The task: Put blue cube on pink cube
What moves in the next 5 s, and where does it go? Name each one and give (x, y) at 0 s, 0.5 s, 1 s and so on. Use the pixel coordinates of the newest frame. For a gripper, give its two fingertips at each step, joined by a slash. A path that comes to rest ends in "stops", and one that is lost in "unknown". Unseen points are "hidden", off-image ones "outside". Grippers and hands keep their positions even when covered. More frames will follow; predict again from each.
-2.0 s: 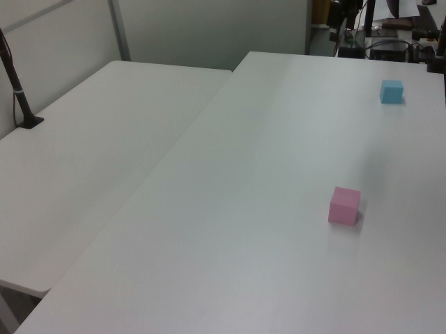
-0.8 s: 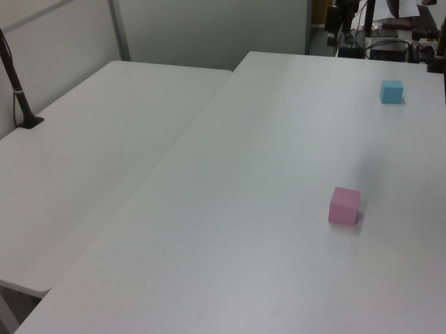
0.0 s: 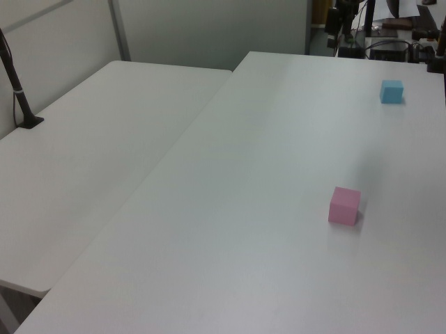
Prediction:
blue cube: (392, 92) (392, 92) (392, 92) (392, 92) (392, 92) (392, 92) (392, 92) (392, 92) (392, 92) (392, 92) (394, 83)
gripper: (346, 35)/(332, 48) (346, 36)/(333, 49) (349, 37)/(336, 50) (352, 38)/(339, 51) (368, 32)/(362, 45) (392, 15)/(394, 27) (399, 38)/(401, 49) (401, 63)/(403, 74) (397, 74)/(400, 85) (392, 83)/(395, 94) (392, 81)/(394, 87)

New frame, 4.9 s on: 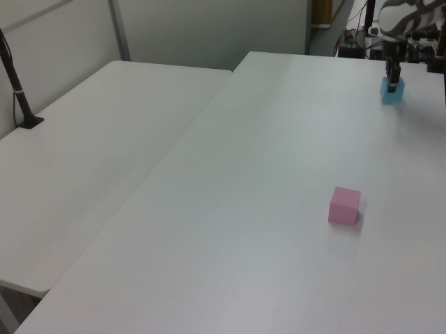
blue cube: (392, 89) (398, 54) (361, 47) (346, 50) (352, 66) (364, 96) (360, 135) (352, 160) (347, 173) (354, 184) (350, 187)
gripper: (390, 86)/(392, 92) (396, 51)/(396, 56) (355, 42)/(348, 47) (348, 46)/(340, 51) (350, 61)/(347, 68) (364, 94)/(364, 103) (355, 132)/(354, 143) (351, 153)/(348, 165) (348, 165)/(342, 176) (354, 177)/(349, 189) (350, 180)/(345, 192)

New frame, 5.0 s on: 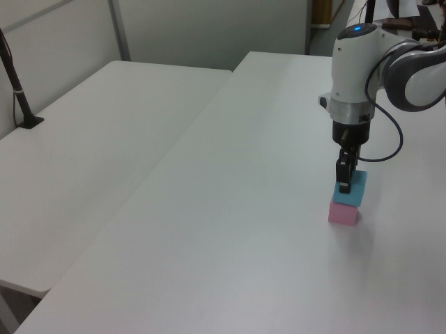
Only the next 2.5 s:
gripper: (350, 180)/(345, 192) (350, 172)/(343, 190) (354, 154)/(342, 176) (359, 65)/(345, 81) (347, 25)/(336, 37) (335, 39)/(327, 51)

